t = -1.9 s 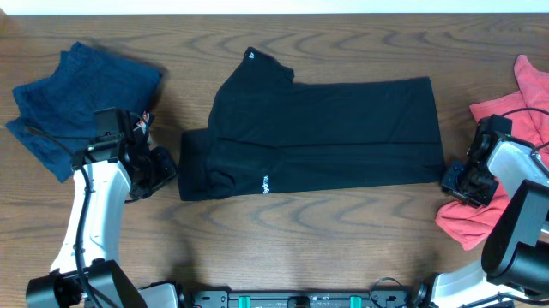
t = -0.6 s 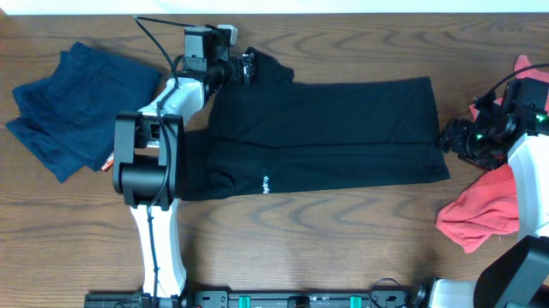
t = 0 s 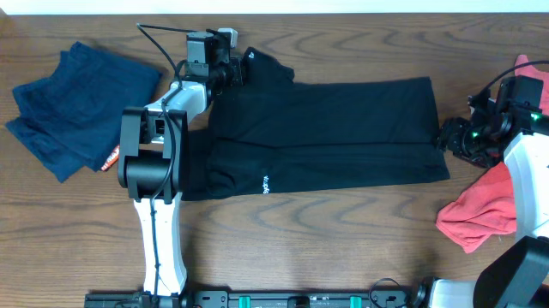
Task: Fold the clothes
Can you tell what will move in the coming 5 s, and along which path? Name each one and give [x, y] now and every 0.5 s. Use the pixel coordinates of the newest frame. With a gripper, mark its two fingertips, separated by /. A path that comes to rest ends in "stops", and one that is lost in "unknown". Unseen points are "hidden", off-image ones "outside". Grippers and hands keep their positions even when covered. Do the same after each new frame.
black shirt with white logo: [314, 138] [314, 138] [314, 138] [314, 138] [314, 138] [314, 138] [314, 139] [314, 139] [314, 139] [312, 142] [311, 154]
robot's left gripper: [244, 63]/[246, 63] [247, 65]/[247, 65] [237, 67]/[253, 65] [249, 58]/[256, 58] [249, 59]/[249, 59] [250, 65]/[250, 65] [250, 72]/[250, 72] [250, 72]/[250, 72] [250, 73]/[250, 72] [237, 92]/[237, 92] [218, 144]/[219, 144]
robot's right gripper: [433, 138]/[456, 148] [441, 116]/[462, 124] [420, 117]/[441, 125] [419, 118]/[440, 125] [422, 104]/[442, 111] [423, 66]/[445, 72] [405, 70]/[427, 75] [410, 73]/[425, 76] [421, 79]/[421, 79] [435, 101]/[435, 101] [448, 146]/[448, 146]

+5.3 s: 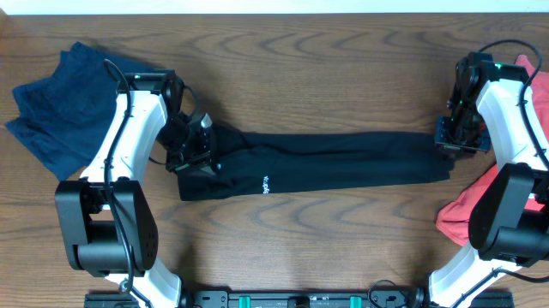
black shirt with white logo: [311, 162] [311, 163] [311, 163] [311, 163] [311, 163] [311, 163] [312, 161] [314, 158] [316, 155] [317, 150] [317, 150]
robot's left gripper: [215, 176]/[217, 175] [211, 166]/[222, 163] [215, 166]/[226, 163] stops
robot's right gripper: [445, 158]/[455, 160] [441, 166]/[466, 171] [424, 167]/[452, 173] [430, 169]/[433, 170] [436, 149]/[455, 154] [428, 153]/[442, 157] [432, 153]/[438, 155] [439, 144]/[439, 144] [437, 119]/[437, 119] [437, 90]/[442, 91] [437, 101]/[450, 104]

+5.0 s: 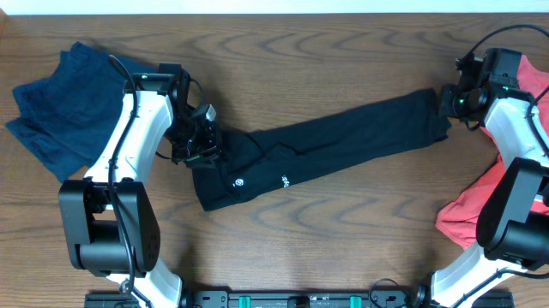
black shirt with white logo: [317, 150] [317, 150] [317, 150] [317, 150] [317, 150] [317, 150] [317, 150] [333, 150] [305, 156] stops
robot's right gripper: [437, 101]/[450, 104] [434, 117]/[439, 119] [439, 111]/[439, 111] [436, 92]/[436, 92] [435, 106]/[459, 111] [425, 117]/[453, 119] [434, 123]/[434, 123] [461, 119]/[461, 119] [365, 133]/[365, 133] [345, 154]/[353, 150] [358, 143]/[369, 139]

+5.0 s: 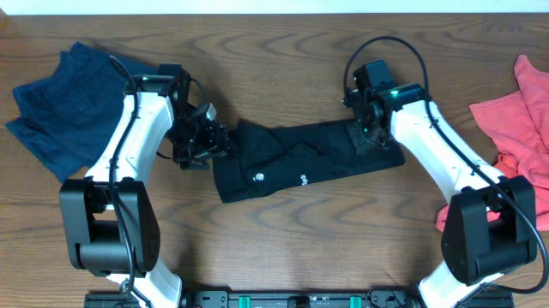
black shirt with white logo: [305, 156] [305, 156] [290, 157] [274, 159] [271, 156] [276, 151] [282, 148] [282, 148] [283, 151] [284, 158] [284, 158]
robot's left gripper: [210, 166]/[234, 158] [220, 173]/[245, 165] [247, 168]/[261, 164] [232, 178]/[233, 177] [176, 149]/[177, 149] [255, 129]/[256, 129] [287, 138]/[306, 141] [215, 108]/[234, 105] [232, 130]/[248, 128] [232, 180]/[236, 179] [219, 159]/[227, 158]
robot's right gripper: [358, 143]/[369, 139] [354, 144]/[365, 141] [352, 144]/[363, 141] [354, 143]/[362, 141] [357, 142]/[365, 139] [333, 157]/[340, 155] [333, 160]/[342, 157] [316, 137]/[327, 133] [314, 170]/[315, 170] [348, 133]/[348, 133] [312, 160]/[328, 155]

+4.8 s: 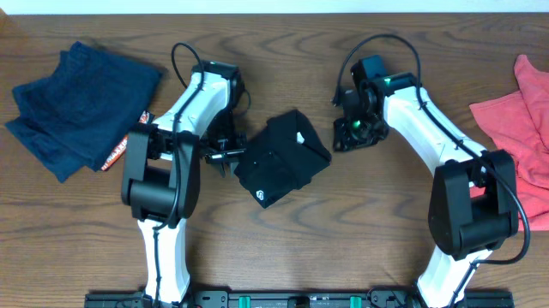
black shirt with white logo: [284, 158] [284, 158] [300, 140] [299, 141] [300, 142] [303, 142] [310, 145] [280, 135] [191, 101] [101, 67] [97, 82]
robot's left gripper: [224, 173]/[230, 172] [231, 162]/[239, 161] [238, 163]/[246, 162] [251, 154]/[259, 153] [258, 150]/[266, 149] [258, 114]/[289, 116] [279, 125]/[307, 123] [314, 133]/[315, 133] [171, 46]/[173, 45] [78, 61]/[80, 60] [32, 103]/[64, 75]
robot's right gripper: [330, 153]/[344, 150] [311, 167]/[315, 165] [331, 117]/[333, 116] [334, 135]/[337, 134] [318, 165]/[318, 165] [334, 153]/[340, 152] [334, 151]/[343, 149] [351, 144]/[359, 142] [391, 133]/[403, 132] stops

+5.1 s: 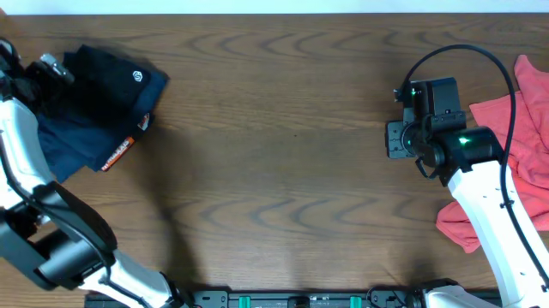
robot's left gripper: [34, 93]/[68, 67] [176, 85]/[218, 86] [143, 108]/[195, 109] [132, 192]/[187, 195] [138, 217]/[190, 220] [138, 217]/[190, 220] [138, 218]/[190, 220] [138, 218]/[190, 220] [138, 218]/[190, 220] [138, 218]/[190, 220] [151, 201]/[199, 203]
robot's right gripper: [384, 133]/[412, 131] [381, 99]/[427, 98] [428, 128]/[484, 130] [429, 205]/[485, 210] [429, 215]/[484, 220] [429, 186]/[484, 190] [400, 172]/[448, 170] stops

